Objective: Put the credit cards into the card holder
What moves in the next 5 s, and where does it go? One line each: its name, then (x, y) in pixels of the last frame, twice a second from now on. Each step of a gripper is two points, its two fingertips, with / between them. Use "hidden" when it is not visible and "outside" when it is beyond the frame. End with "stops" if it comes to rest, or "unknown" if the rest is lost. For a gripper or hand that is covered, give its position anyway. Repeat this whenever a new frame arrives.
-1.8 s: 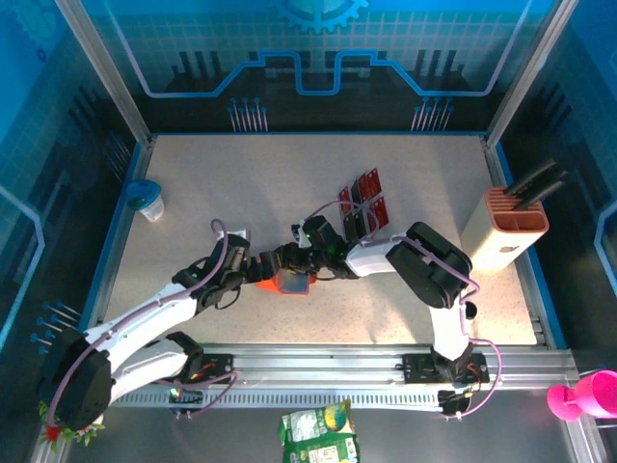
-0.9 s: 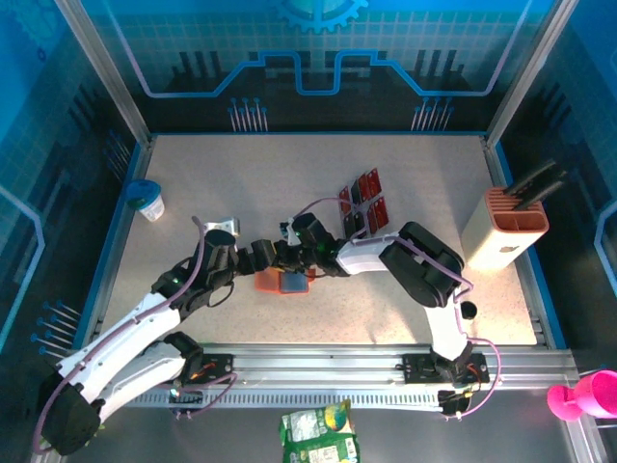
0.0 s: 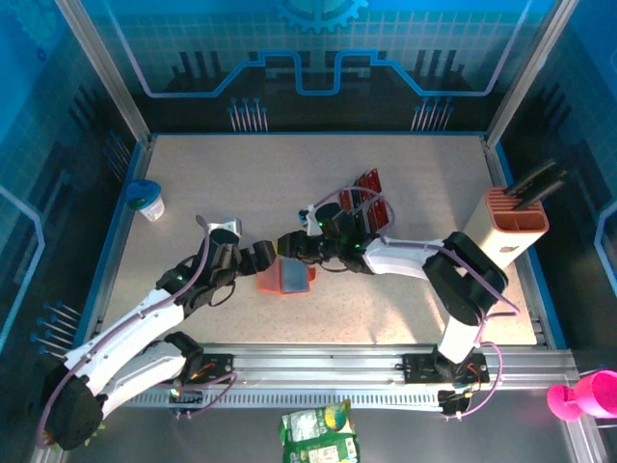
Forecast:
orange card holder: (284, 276) (284, 276) (284, 276) (295, 277) (301, 279) stops
robot's left gripper: (241, 255)/(269, 249) (243, 264)/(274, 257) (244, 269)/(275, 264) (247, 270)/(278, 266) (250, 271)/(281, 267) (257, 258)/(288, 255) stops
robot's right gripper: (275, 251)/(285, 254) (307, 261)/(320, 260) (314, 268)/(315, 268) (326, 268)/(326, 268) (332, 267)/(342, 266) (345, 227)/(380, 222) (351, 216)/(376, 211) (357, 222)/(369, 220) (358, 221)/(367, 218) (358, 226)/(366, 223) (360, 225)/(363, 224)

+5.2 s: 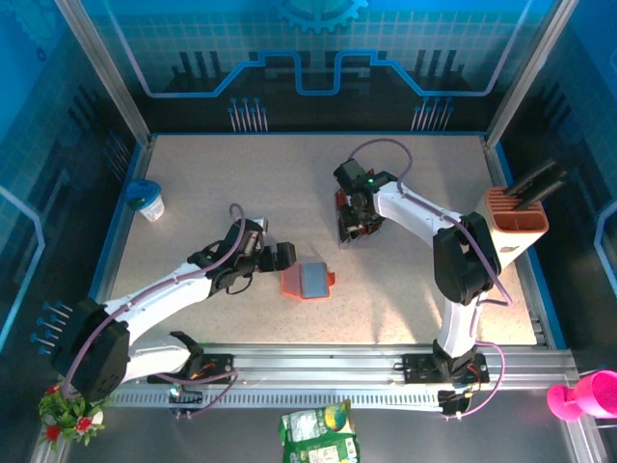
black credit card: (354, 224) (352, 224) (349, 224) (348, 224) (349, 224) (348, 224) (347, 224) (347, 224) (347, 224) (346, 222) (334, 226)
robot's right gripper: (358, 224)/(358, 224) (350, 225)/(357, 224) (349, 226)/(355, 225) (351, 225)/(351, 225) (351, 221)/(351, 221) (350, 220)/(350, 220) (344, 225)/(348, 223) (343, 225)/(351, 223) (345, 226)/(349, 225) (348, 223)/(348, 223) (346, 211)/(346, 211)

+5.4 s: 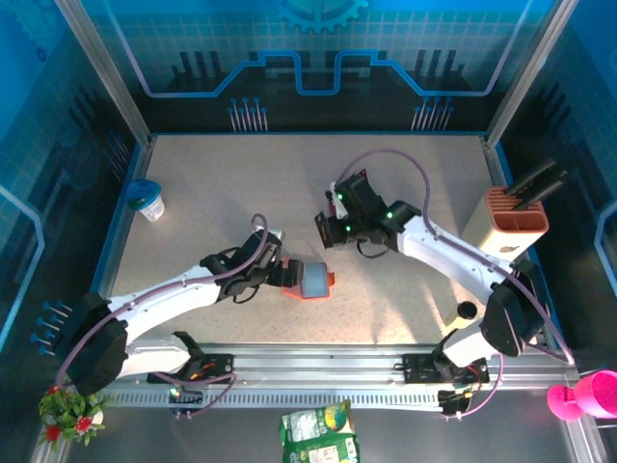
black credit card: (324, 230) (314, 267) (302, 268) (303, 270) (304, 271) (303, 274) (301, 275) (301, 277) stops
robot's left gripper: (265, 265)/(297, 270) (251, 276)/(284, 278) (246, 283)/(279, 284) stops
robot's right gripper: (328, 231)/(328, 231) (320, 270)/(320, 270) (308, 271)/(308, 271) (308, 270)/(309, 270) (310, 276)/(310, 276) (309, 278)/(310, 278) (307, 279)/(307, 279) (307, 280)/(308, 280) stops

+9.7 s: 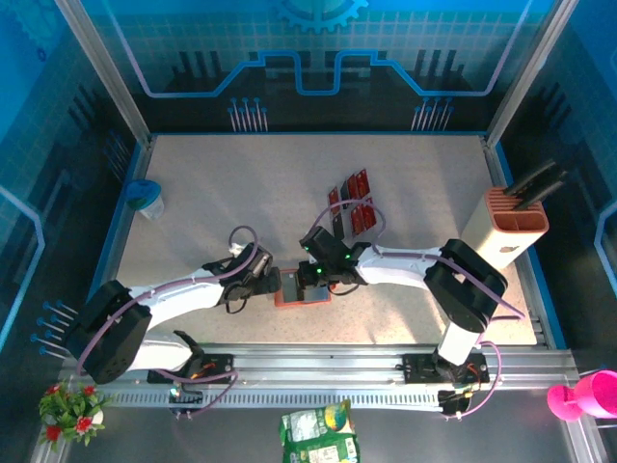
orange card holder: (304, 287) (296, 286) (295, 287) (302, 285) (309, 282) (313, 282) (316, 281) (316, 281) (313, 281) stops
black credit card: (293, 287) (286, 287) (284, 287) (292, 285) (300, 282) (304, 281) (308, 280) (307, 280) (304, 282) stops
robot's left gripper: (239, 285)/(272, 280) (239, 285)/(272, 280) (239, 284)/(272, 280) (240, 284)/(273, 280) (246, 284)/(278, 281) (258, 278)/(290, 277) (256, 282)/(289, 280) (255, 281)/(288, 280) (255, 281)/(288, 280) (255, 280)/(287, 279) (250, 284)/(283, 281)
robot's right gripper: (302, 281)/(302, 281) (294, 285)/(294, 285) (306, 278)/(311, 277) (320, 282)/(328, 281) (348, 278)/(348, 278) (348, 275)/(355, 275) (327, 275)/(328, 275) (316, 275)/(316, 275) (312, 277)/(313, 277) (308, 278)/(308, 278) (307, 276)/(311, 275)

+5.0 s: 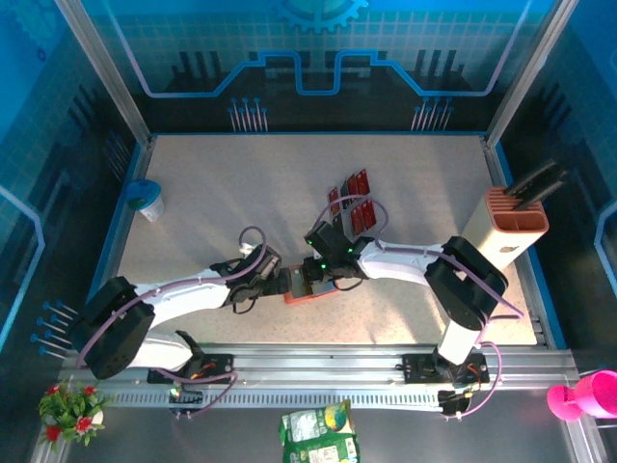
robot's left gripper: (250, 284)/(283, 281) (250, 284)/(283, 281) (250, 284)/(282, 281) (251, 283)/(283, 280) (254, 277)/(287, 274) (270, 267)/(303, 266) (282, 268)/(315, 269) (280, 269)/(313, 273) (279, 271)/(311, 276) (277, 272)/(310, 278) (272, 273)/(304, 279)
robot's right gripper: (307, 276)/(311, 275) (308, 278)/(314, 277) (303, 279)/(307, 278) (310, 271)/(320, 270) (328, 267)/(342, 265) (340, 273)/(340, 273) (346, 279)/(347, 279) stops

